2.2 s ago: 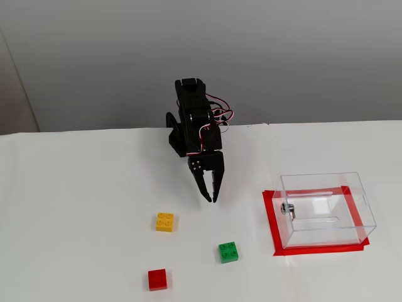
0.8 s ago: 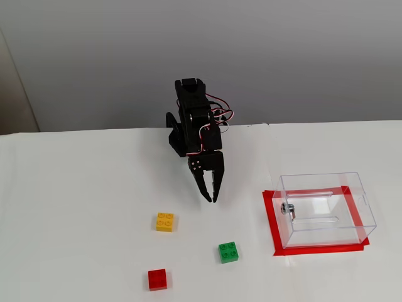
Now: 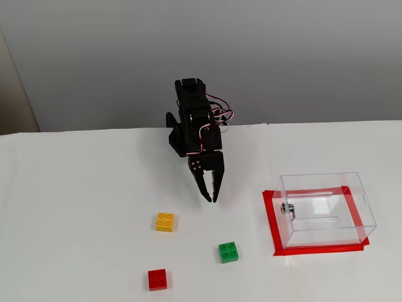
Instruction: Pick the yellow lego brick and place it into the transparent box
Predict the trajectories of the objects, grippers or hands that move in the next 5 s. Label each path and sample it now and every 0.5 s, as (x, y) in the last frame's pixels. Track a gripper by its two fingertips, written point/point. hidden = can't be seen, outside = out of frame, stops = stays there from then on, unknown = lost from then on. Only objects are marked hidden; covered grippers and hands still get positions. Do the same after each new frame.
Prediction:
black robot gripper: (210, 201)/(215, 202) (211, 201)/(215, 202) (211, 198)/(215, 199) (200, 190)/(207, 190) (163, 176)/(187, 182) (142, 175)/(172, 186) (141, 187)/(171, 198) (143, 203)/(173, 211) (139, 205)/(174, 216) (135, 207)/(174, 220) (134, 211)/(176, 224)

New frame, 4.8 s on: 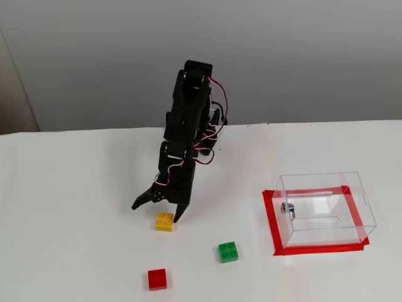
yellow lego brick: (165, 222) (165, 222) (165, 222) (168, 223) (180, 222) (222, 205) (265, 185) (289, 181) (308, 185) (325, 195) (339, 212)
black robot gripper: (133, 208)/(175, 222) (136, 215)/(178, 226) (141, 219)/(179, 228) (154, 224)/(179, 228) (169, 225)/(189, 226) (213, 212)/(231, 206) (257, 195)/(272, 182) (282, 192)/(295, 177) (302, 197)/(312, 182) (313, 201)/(323, 184) (309, 205)/(323, 185)

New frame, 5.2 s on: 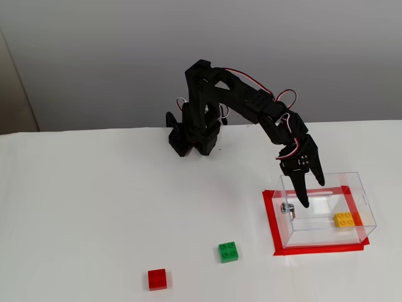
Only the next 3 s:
black robot gripper: (307, 207)/(323, 185) (299, 192)/(307, 183) (265, 188)/(269, 187) (217, 196)/(221, 196) (210, 196)/(214, 196) (210, 199)/(215, 199) (210, 201)/(215, 201)

